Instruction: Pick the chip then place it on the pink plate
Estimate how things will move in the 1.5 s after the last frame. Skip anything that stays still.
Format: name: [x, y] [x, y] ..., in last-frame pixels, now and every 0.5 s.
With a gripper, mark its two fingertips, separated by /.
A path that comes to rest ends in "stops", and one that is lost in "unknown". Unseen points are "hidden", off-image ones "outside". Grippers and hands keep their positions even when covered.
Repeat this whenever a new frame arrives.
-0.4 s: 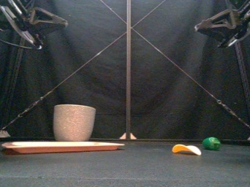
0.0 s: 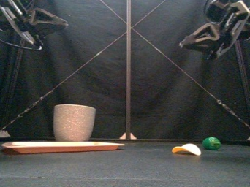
left gripper: [68, 24]/[67, 26] [65, 30]/[64, 33] [63, 37]/[62, 40] [62, 40]/[61, 43]
right gripper: [180, 45]/[181, 47] [175, 98]/[179, 107] [177, 136]/[189, 146] [181, 143]/[190, 147]

